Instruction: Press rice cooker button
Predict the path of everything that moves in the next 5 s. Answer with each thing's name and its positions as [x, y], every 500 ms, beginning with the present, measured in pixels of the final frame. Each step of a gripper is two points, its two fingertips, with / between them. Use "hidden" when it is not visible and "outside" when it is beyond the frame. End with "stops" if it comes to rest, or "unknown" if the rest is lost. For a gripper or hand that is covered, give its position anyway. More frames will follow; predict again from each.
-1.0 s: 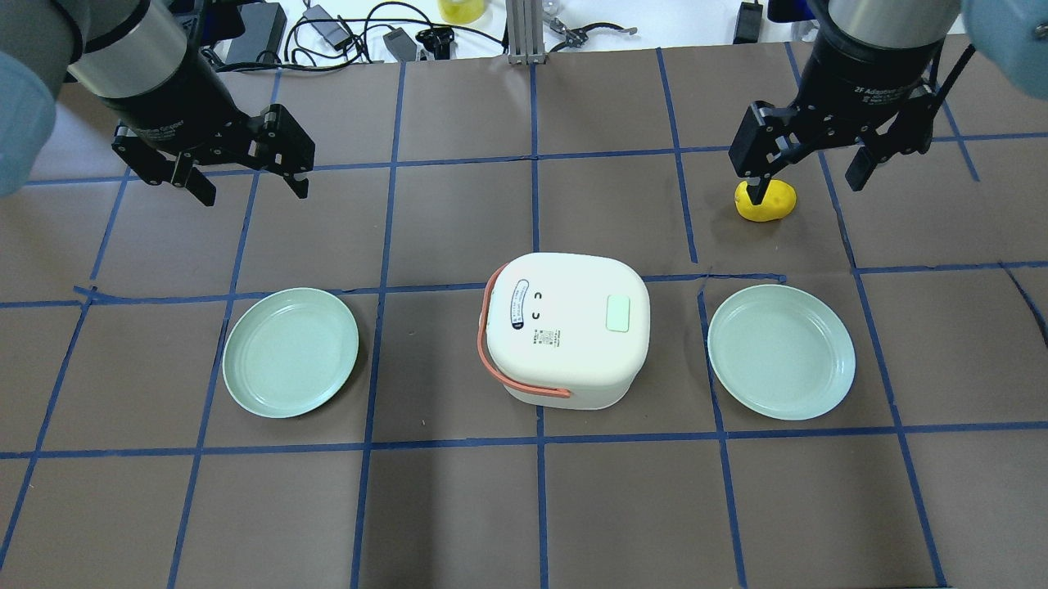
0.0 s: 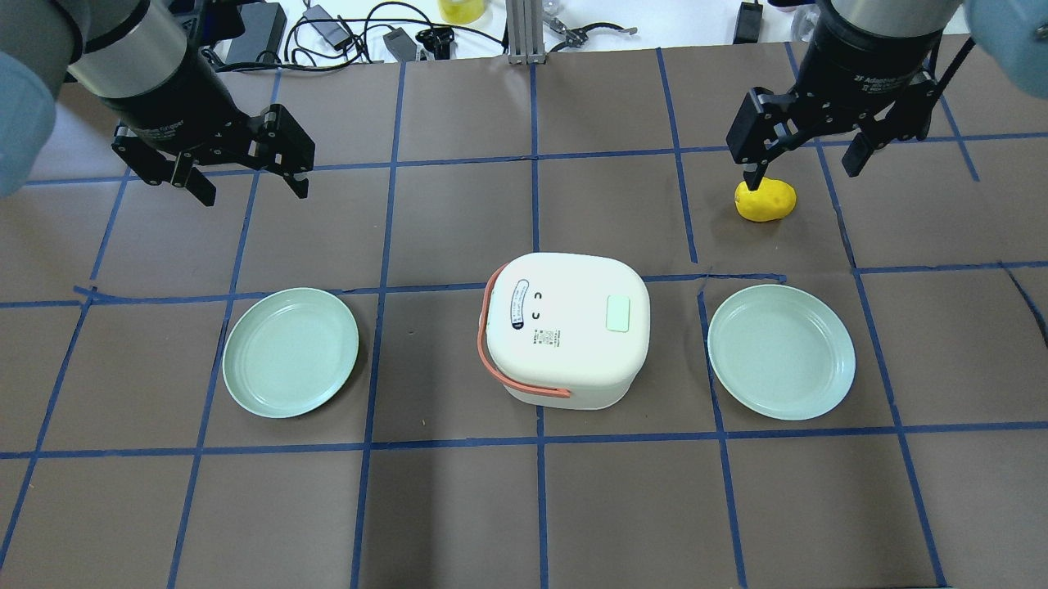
robot's right gripper: [753, 181]/[845, 169] [752, 172]/[845, 160] [753, 175]/[845, 162] [741, 183]/[826, 175] [715, 205]/[741, 207] [673, 246]/[673, 246] [645, 278]/[645, 278] [631, 304]/[631, 304] [628, 314]/[628, 314] [621, 319]/[621, 319] [621, 323]/[621, 323]

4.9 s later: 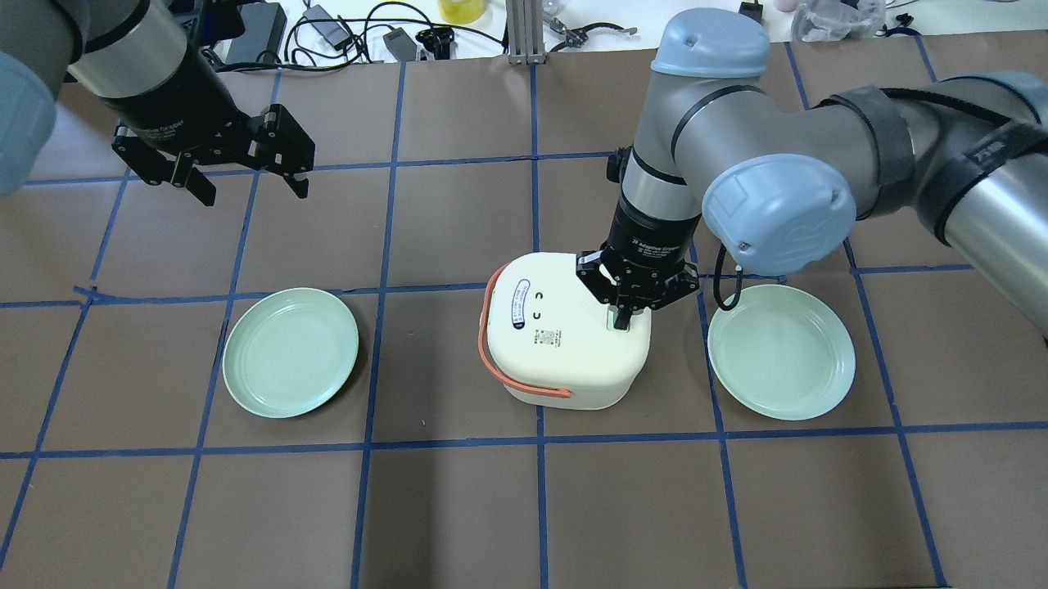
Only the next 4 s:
white rice cooker lid: [568, 319] [568, 319] [540, 303] [510, 285] [493, 275] stops
robot's right gripper: [621, 322]/[621, 322] [621, 323]/[621, 323] [613, 272]/[624, 275] [603, 185]/[672, 202] [656, 161]/[743, 173] [744, 157]/[837, 156] [774, 159]/[870, 154] stops

